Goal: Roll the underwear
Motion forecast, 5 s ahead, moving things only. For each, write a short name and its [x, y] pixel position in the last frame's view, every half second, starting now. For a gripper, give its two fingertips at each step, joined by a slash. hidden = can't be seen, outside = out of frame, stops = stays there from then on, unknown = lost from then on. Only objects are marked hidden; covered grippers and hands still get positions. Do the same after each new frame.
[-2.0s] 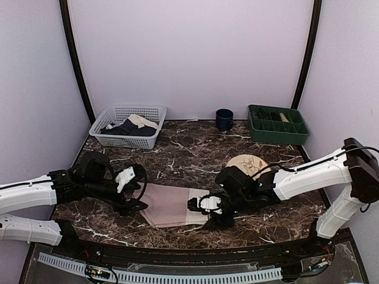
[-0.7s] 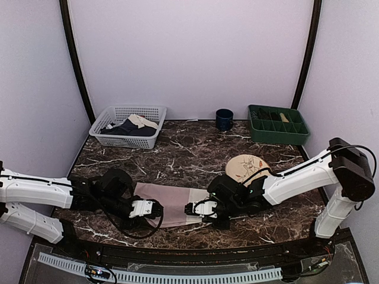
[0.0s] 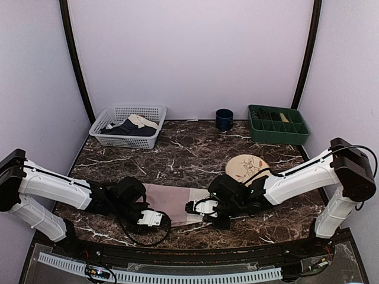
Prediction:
pink underwear with cream waistband: [172, 205] [172, 205] [172, 202] [173, 200] [174, 197] [174, 195] [175, 194] [175, 194] [175, 194] [175, 194] [180, 196]
robot's left gripper: [158, 223]/[156, 231] [158, 226]/[158, 226] [157, 219]/[157, 219] [161, 195]/[161, 196] [166, 184]/[166, 184] [166, 183]/[166, 184] [168, 183]/[168, 183] [165, 160]/[170, 170] [149, 188]/[155, 191] [143, 208]/[148, 210] [147, 191]/[151, 193]
robot's right gripper: [204, 220]/[204, 220] [204, 220]/[204, 220] [203, 216]/[203, 216] [209, 205]/[209, 204] [207, 194]/[207, 194] [207, 189]/[207, 189] [209, 189]/[209, 189] [211, 177]/[215, 171] [198, 177]/[200, 175] [202, 184]/[202, 184] [203, 195]/[204, 195]

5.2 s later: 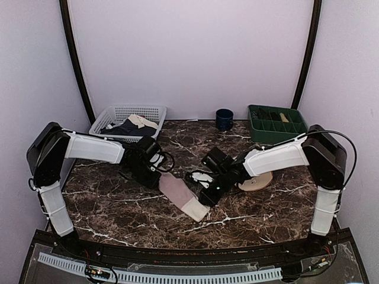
pink underwear with cream waistband: [184, 196] [176, 200] [176, 200] [176, 200] [176, 200] [177, 201] [178, 203] [178, 205] [178, 205] [179, 203] [180, 199]
robot's left gripper: [154, 184]/[157, 186] [163, 180]/[167, 183] [152, 188]/[159, 197] [166, 209]/[168, 222] [176, 217]/[177, 229] [174, 225]/[174, 234] [173, 231]/[173, 232] [171, 234]/[171, 234] [173, 226]/[173, 227] [174, 225]/[174, 225] [172, 209]/[172, 210]
robot's right gripper: [200, 204]/[200, 204] [191, 219]/[191, 219] [185, 202]/[186, 201] [175, 209]/[176, 208] [187, 217]/[187, 216] [188, 217]/[188, 216] [193, 219]/[193, 218] [184, 221]/[184, 221] [188, 229]/[188, 228] [183, 213]/[184, 212] [188, 219]/[188, 218]

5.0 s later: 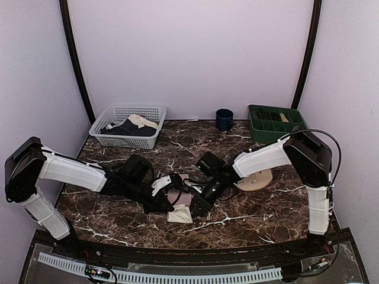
robot's left gripper: [172, 209]/[173, 210] [175, 209]/[175, 210] [168, 200]/[171, 206] [171, 207]/[172, 221] [178, 216]/[178, 223] [176, 221]/[176, 222] [179, 223]/[179, 223] [177, 221]/[177, 222] [153, 182]/[159, 191] [151, 181]/[160, 203] [177, 212]/[177, 233]
robot's right gripper: [188, 217]/[189, 216] [198, 211]/[199, 210] [189, 204]/[190, 204] [182, 210]/[183, 210] [184, 210]/[186, 208] [200, 213]/[202, 205] [189, 226]/[189, 214] [186, 225]/[186, 224] [187, 223]/[187, 223] stops

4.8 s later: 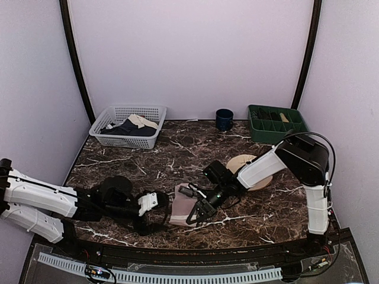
robot's left gripper: [164, 204]/[168, 228] [184, 214]/[184, 229] [183, 224]/[183, 226] [183, 218]/[183, 219] [183, 217]/[183, 217] [175, 209]/[176, 213] [158, 185]/[162, 199] [173, 210]/[174, 226] [182, 219]/[181, 226] [179, 222]/[179, 223] [182, 218]/[182, 218]
robot's right gripper: [188, 222]/[188, 222] [188, 222]/[188, 222] [191, 220]/[192, 218] [199, 221]/[201, 211] [188, 223]/[189, 212] [187, 224]/[187, 222] [188, 224]/[188, 223] [188, 223]/[188, 223] [188, 222]/[188, 222] [196, 216]/[199, 210] [193, 222]/[194, 210]

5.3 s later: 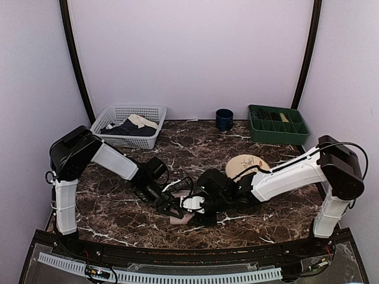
robot's left gripper: [181, 217]/[181, 217] [175, 214]/[175, 215] [150, 173]/[155, 187] [136, 164]/[147, 184] [168, 211]/[168, 232] [185, 218]/[184, 230] [185, 222]/[185, 226] [182, 221]/[182, 224] [182, 218]/[182, 219] [183, 216]/[183, 216] [183, 215]/[183, 215]
robot's right gripper: [189, 224]/[189, 212] [185, 221]/[185, 220] [188, 223]/[189, 222] [187, 225]/[188, 225] [189, 222]/[190, 222] [189, 222]/[190, 222] [194, 218]/[198, 219] [212, 181]/[221, 171] [220, 162]/[236, 146] [199, 218]/[202, 198] [190, 226]/[190, 213]

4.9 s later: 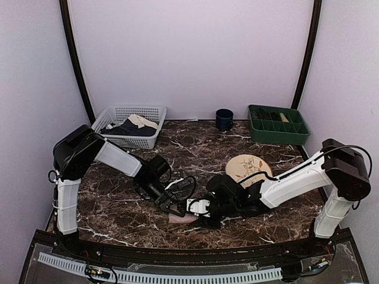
pink underwear with cream waistband: [184, 213] [183, 215] [182, 220] [183, 221] [184, 220] stops
robot's left gripper: [183, 215]/[183, 216] [182, 215]/[182, 215] [160, 177]/[164, 183] [128, 136]/[143, 149] [156, 186]/[162, 210] [177, 213]/[177, 230] [183, 220]/[183, 225] [178, 217]/[177, 221] [183, 220]/[182, 222] [184, 220]/[183, 221] [184, 219]/[184, 219]
robot's right gripper: [190, 225]/[191, 213] [188, 220]/[188, 216] [188, 225]/[188, 223] [190, 224]/[190, 223] [191, 222]/[192, 221] [192, 221]/[192, 221] [192, 221]/[193, 221] [203, 205]/[206, 198] [199, 220]/[201, 208] [191, 227]/[192, 214] [188, 228]/[188, 217]

